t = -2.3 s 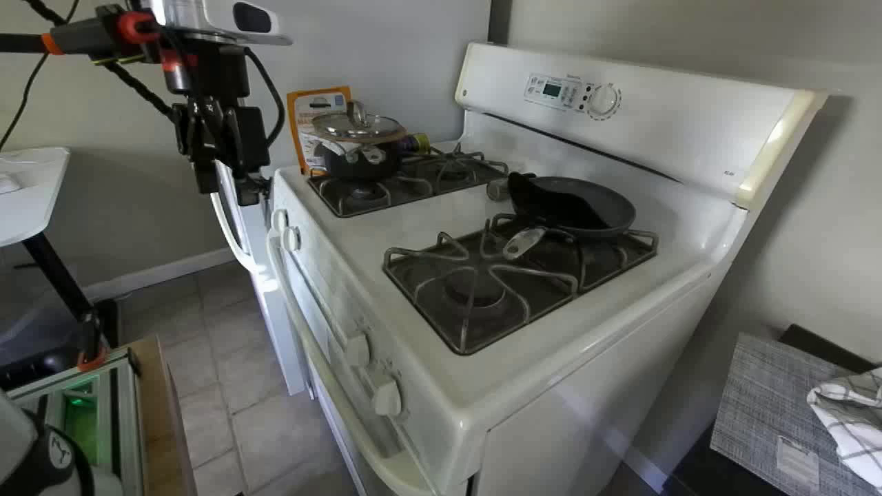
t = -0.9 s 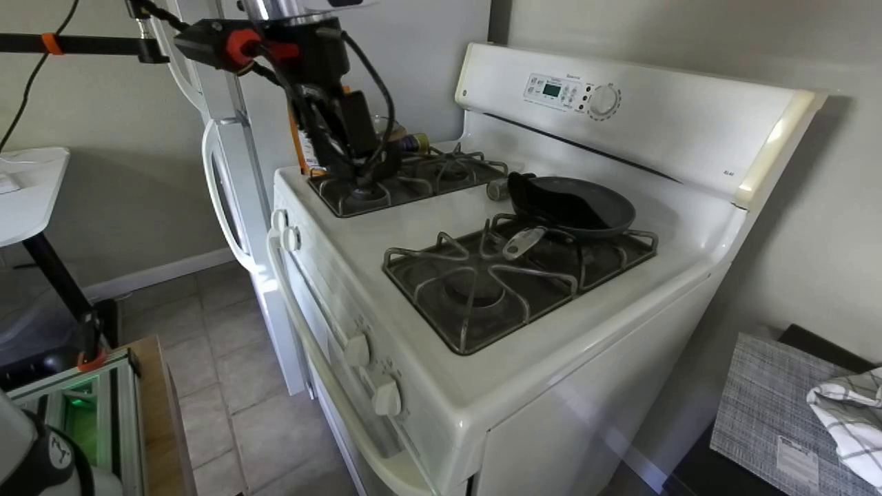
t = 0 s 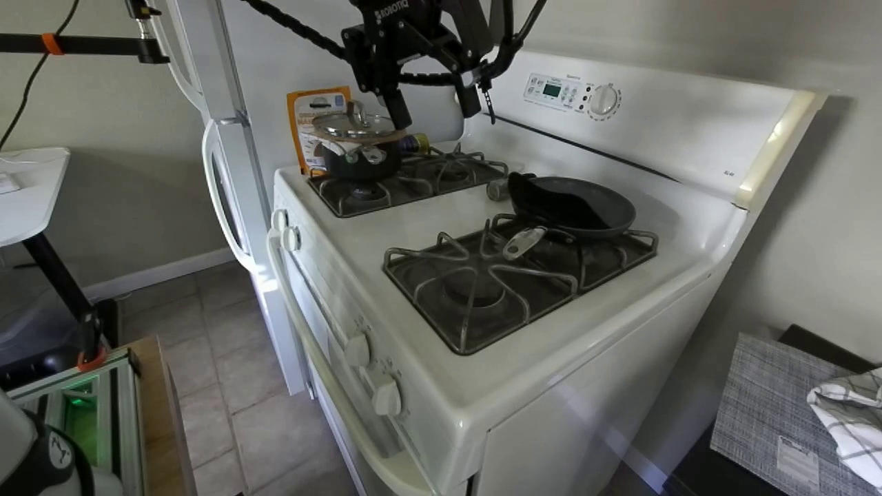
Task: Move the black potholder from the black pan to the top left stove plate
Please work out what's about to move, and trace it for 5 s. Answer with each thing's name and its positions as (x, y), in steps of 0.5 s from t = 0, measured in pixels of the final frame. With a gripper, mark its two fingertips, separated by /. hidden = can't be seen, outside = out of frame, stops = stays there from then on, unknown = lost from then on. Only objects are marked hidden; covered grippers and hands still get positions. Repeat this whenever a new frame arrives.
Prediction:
gripper: (473, 114)/(408, 128) (499, 91)/(441, 111) (522, 148)/(470, 164) (528, 162)/(478, 178) (522, 193)/(498, 200) (519, 194)/(515, 195) (519, 184)/(519, 184) (512, 130)/(507, 132) (529, 163)/(492, 177) (532, 186)/(487, 202) (523, 201)/(508, 206)

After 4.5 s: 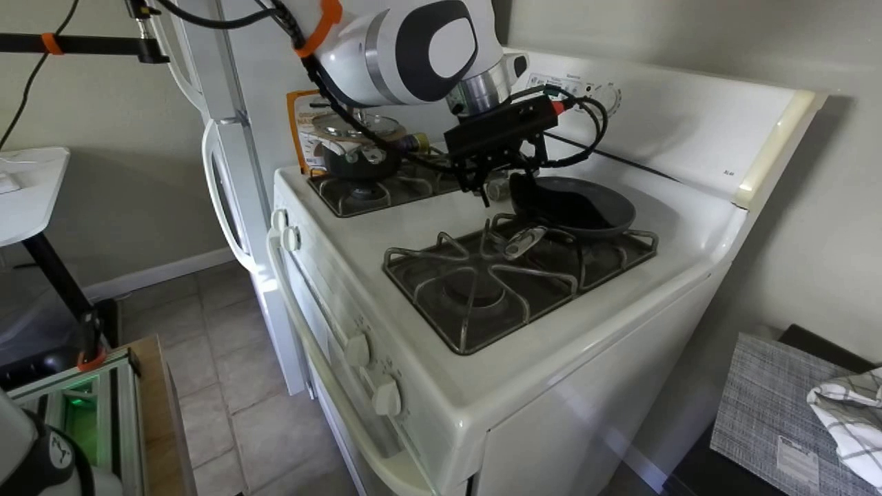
black potholder: (553, 204) (551, 205) (553, 202) (542, 200) (531, 200) stops
black frying pan: (569, 211) (569, 212) (566, 207) (553, 206) (542, 205) stops
gripper: (531, 188)/(488, 203) (522, 201)/(510, 206) (517, 197)/(514, 198) (501, 194)/(498, 195) (496, 196)/(488, 198) (493, 196)/(490, 196) (504, 185)/(479, 190) (489, 188)/(488, 188) (500, 180)/(477, 185) (514, 174)/(465, 185) (504, 187)/(469, 197)

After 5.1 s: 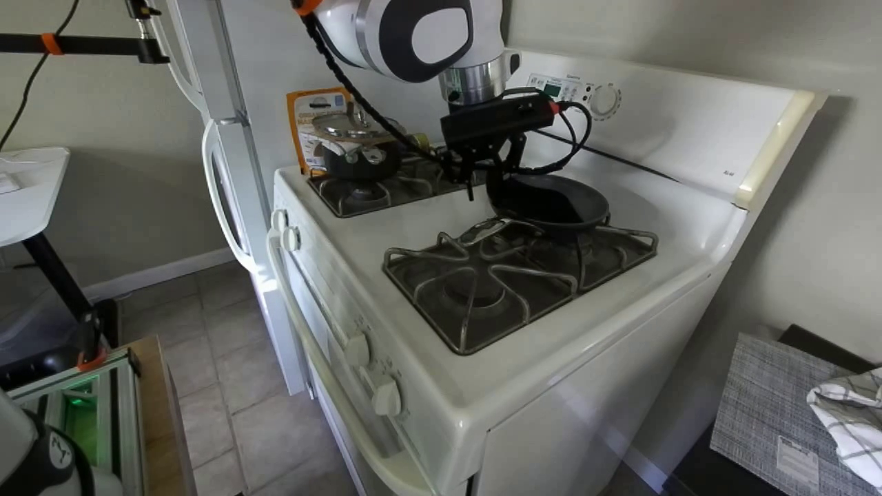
black potholder: (529, 198) (525, 200) (524, 174) (523, 147) (507, 130) (489, 116) (470, 102) (469, 103) (466, 114) (466, 123) (445, 129)
gripper: (499, 191)/(472, 198) (487, 197)/(486, 197) (494, 182)/(493, 182) (504, 123)/(503, 123) (500, 74)/(499, 74) (494, 73)/(494, 74) (459, 67)/(459, 67) (459, 74)/(458, 74) (456, 86)/(455, 86) (453, 102)/(453, 102) (431, 115)/(431, 115)

